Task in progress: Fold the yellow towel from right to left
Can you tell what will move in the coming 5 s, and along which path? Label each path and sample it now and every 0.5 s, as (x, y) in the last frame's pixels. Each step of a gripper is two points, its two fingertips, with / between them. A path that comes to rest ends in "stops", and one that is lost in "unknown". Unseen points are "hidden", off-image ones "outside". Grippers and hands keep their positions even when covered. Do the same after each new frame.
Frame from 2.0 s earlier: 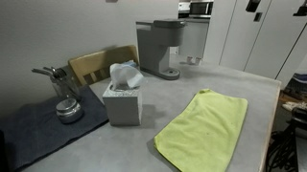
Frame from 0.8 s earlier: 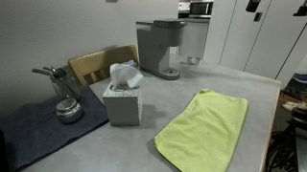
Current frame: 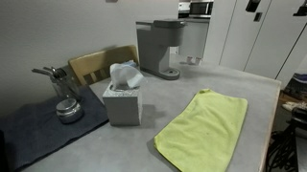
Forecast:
gripper: (248, 10)/(250, 12) (244, 17)/(247, 19) (238, 32)/(238, 35) (241, 32)/(242, 35) (244, 39)/(247, 42) (238, 45)/(244, 47) (239, 50)/(242, 52) (239, 60)/(240, 64) (236, 71)/(237, 76) (235, 79)/(238, 84) (233, 83)/(235, 89)

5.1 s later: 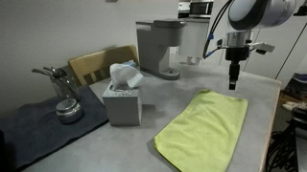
yellow towel: (204, 134) (204, 134) (204, 134) (204, 134) (204, 134) (204, 134) (205, 134) (203, 134) (200, 133) (197, 128) (200, 124)
gripper: (232, 84)/(233, 90) (229, 86)/(227, 93) (228, 89)/(225, 97) (229, 92)/(226, 100) (229, 94)/(226, 101) (228, 96)/(226, 101) (227, 99)/(227, 100) (226, 99)/(225, 99) (216, 90)/(216, 91) (212, 79)/(212, 79) (221, 75)/(221, 75)

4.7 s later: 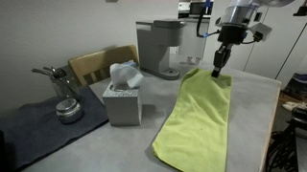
yellow towel: (198, 126) (201, 122) (203, 122) (203, 123) (202, 129) (198, 136) (196, 140) (195, 143) stops
gripper: (215, 77)/(215, 77) (225, 75)/(224, 75) (228, 80)/(228, 80) (227, 86)/(227, 86) (222, 96)/(222, 96) (213, 107)/(213, 107) (203, 116)/(204, 116) (200, 125)/(200, 125) (205, 137)/(205, 138) (205, 147)/(205, 147) (201, 146)/(202, 147)

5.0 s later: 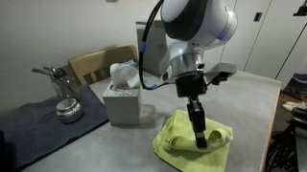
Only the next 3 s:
gripper: (201, 146)/(202, 147) (199, 141)/(203, 148) (194, 129)/(199, 138) (194, 104)/(200, 110) (203, 88)/(211, 91) (214, 77)/(226, 80) (218, 73)/(232, 76)

